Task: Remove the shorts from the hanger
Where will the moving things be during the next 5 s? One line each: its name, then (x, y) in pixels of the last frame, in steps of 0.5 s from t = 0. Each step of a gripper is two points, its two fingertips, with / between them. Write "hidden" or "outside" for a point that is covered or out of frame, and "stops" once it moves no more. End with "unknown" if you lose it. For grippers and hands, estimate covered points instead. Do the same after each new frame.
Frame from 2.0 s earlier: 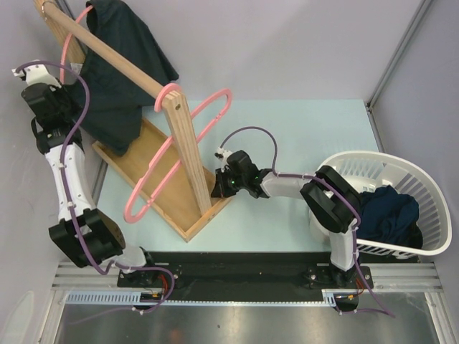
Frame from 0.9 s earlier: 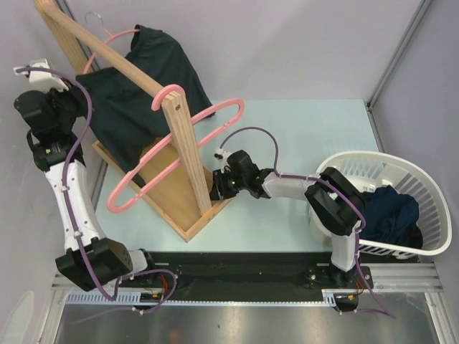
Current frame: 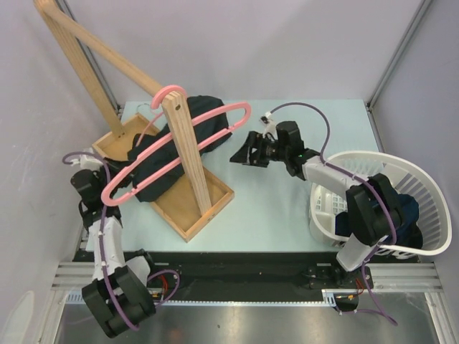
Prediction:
dark shorts: (179, 145) (214, 163) (227, 170) (230, 173) (229, 173) (227, 172) (227, 171) (229, 172) (233, 174) stops
thin pink hanger with metal hook: (159, 132) (213, 151) (229, 158) (234, 161) (232, 161) (227, 162) (226, 162) (230, 161) (242, 158) (245, 152) (246, 149)
robot's left gripper: (139, 161)/(139, 161) (180, 171)/(181, 170) (197, 181)/(198, 181) (198, 182)/(199, 182) (198, 184)/(199, 184) (199, 186)/(200, 186) (192, 183)/(203, 180) (197, 180)/(203, 177) (198, 178)/(198, 178) (198, 176)/(198, 176) (193, 180)/(193, 180)
robot's right gripper: (231, 159)/(243, 162) (266, 138)/(276, 145) (259, 127)/(269, 129) (234, 139)/(242, 139) (232, 139)/(239, 139) (228, 142)/(228, 142) (230, 141)/(230, 141) (228, 143)/(228, 143) (240, 141)/(240, 141) (249, 128)/(249, 128) (261, 125)/(261, 125)

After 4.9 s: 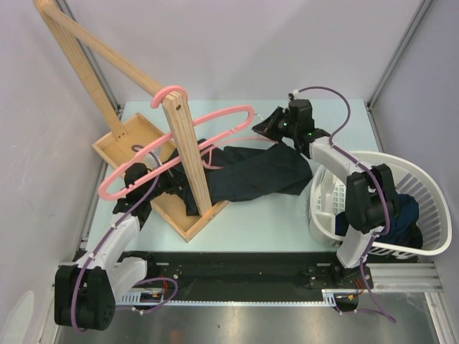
dark shorts: (237, 176) (232, 175) (228, 176) stops
thin pink hanger with metal hook: (248, 151) (235, 140) (210, 129) (211, 121) (221, 123) (214, 121) (236, 124) (249, 145) (235, 159) (227, 158) (220, 150)
robot's left gripper: (193, 178)/(193, 178) (195, 185)/(195, 185) (196, 191)/(196, 191) (196, 190)/(196, 190) (197, 190)/(197, 190) (196, 189)/(196, 189) (186, 190)/(193, 184) (171, 176)/(179, 168) (192, 171)/(199, 168) (200, 167)/(200, 167) (193, 162)/(193, 162)
robot's right gripper: (256, 128)/(256, 128) (252, 119)/(252, 119) (220, 113)/(220, 113) (227, 95)/(227, 95) (236, 96)/(236, 96) (219, 93)/(219, 93) (248, 94)/(248, 94) (245, 122)/(245, 122) (227, 137)/(227, 137) (221, 134)/(224, 135) (240, 126)/(255, 138)

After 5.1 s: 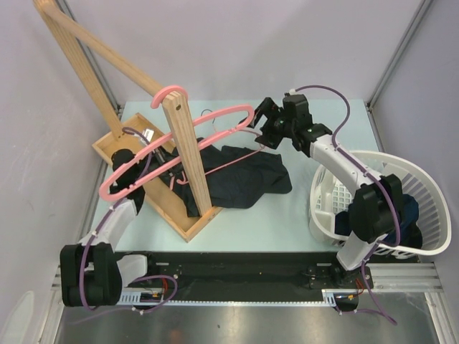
thin pink hanger with metal hook: (218, 148) (217, 147) (217, 147) (214, 147) (168, 130) (151, 86) (143, 72) (145, 72) (149, 81) (147, 75) (141, 65)
robot's left gripper: (192, 161)/(193, 161) (191, 163)/(191, 163) (191, 164)/(191, 165) (188, 165)/(188, 165) (152, 151)/(152, 150) (131, 113)/(131, 112) (121, 102)/(122, 102) (121, 106)/(123, 106) (126, 115)/(127, 115) (124, 111)/(125, 111) (118, 105)/(120, 105)
robot's right gripper: (241, 124)/(255, 139) (239, 115)/(245, 138) (241, 122)/(242, 138) (242, 124)/(243, 139) (241, 111)/(244, 134) (244, 117)/(252, 136) (244, 152)/(259, 163) (247, 152)/(263, 160) (254, 155)/(270, 163) stops

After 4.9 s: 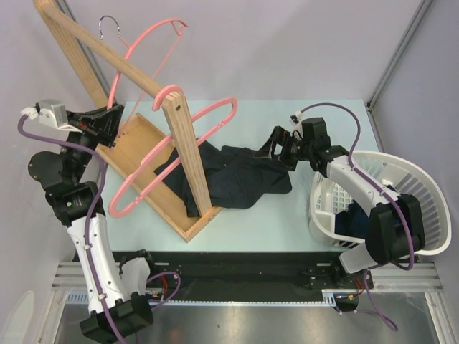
dark shorts: (224, 177) (224, 177) (224, 177) (224, 177) (224, 177) (224, 177) (224, 177) (224, 174) (268, 155) (351, 132) (378, 137)
thin pink hanger with metal hook: (142, 64) (133, 73) (127, 85) (123, 91) (116, 91) (113, 89) (112, 86) (117, 84) (119, 85) (117, 87) (115, 87)
thick pink plastic hanger: (174, 150) (177, 147) (175, 149) (175, 149) (176, 148) (181, 143) (190, 132) (178, 142) stops
robot's left gripper: (118, 104)/(120, 104) (114, 110)/(116, 110) (106, 120)/(120, 117) (74, 120)/(102, 108) (127, 111)/(130, 111) (145, 143)/(146, 143) (157, 187)/(165, 179) (168, 197)/(177, 189) (185, 200)/(194, 193) (187, 198)/(199, 192) (185, 200)/(198, 194)
robot's right gripper: (255, 156)/(271, 164) (255, 156)/(271, 164) (252, 156)/(267, 164) (251, 157)/(267, 164) (249, 160)/(265, 167) (238, 168)/(255, 173) (219, 187)/(237, 186) (228, 183)/(229, 183) (282, 134)/(282, 134) (380, 103)/(380, 103) (421, 76)/(421, 76)

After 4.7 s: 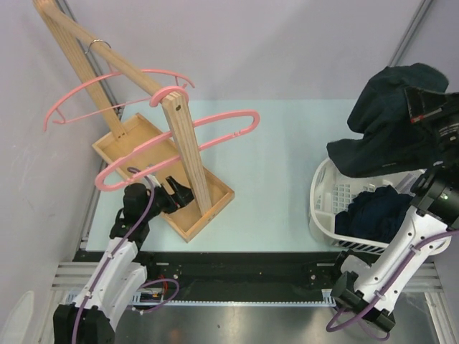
dark shorts: (393, 124) (362, 152) (350, 172) (343, 184) (332, 198) (326, 200) (324, 201) (324, 200) (329, 200) (346, 200) (345, 199)
thin pink hanger with metal hook: (116, 88) (117, 88) (121, 95) (123, 102) (123, 108) (127, 106) (125, 107) (129, 107) (125, 106) stops
thick pink plastic hanger: (176, 143) (180, 146) (186, 153) (192, 157) (196, 156) (197, 162) stops
wooden rack: (147, 131) (150, 134) (155, 138) (158, 141) stops
white laundry basket: (380, 204) (380, 204) (380, 204) (380, 204) (380, 204) (374, 203) stops
navy blue garment: (380, 216) (380, 216) (380, 216) (380, 216) (380, 216) (373, 216) stops
robot's left gripper: (185, 199)/(198, 193) (186, 200)/(199, 196) (197, 204)/(209, 202) (194, 208)/(206, 206) (195, 211)/(205, 208) (196, 215)/(206, 212) stops
robot's right gripper: (411, 88)/(411, 88) (409, 91)/(409, 91) (382, 121)/(382, 121) (358, 164)/(358, 164) (326, 199)/(331, 202) (308, 198)/(329, 208) (296, 185)/(319, 192) (299, 191)/(304, 192) (319, 190)/(319, 190) (331, 179)/(352, 194) (252, 214)/(275, 206)

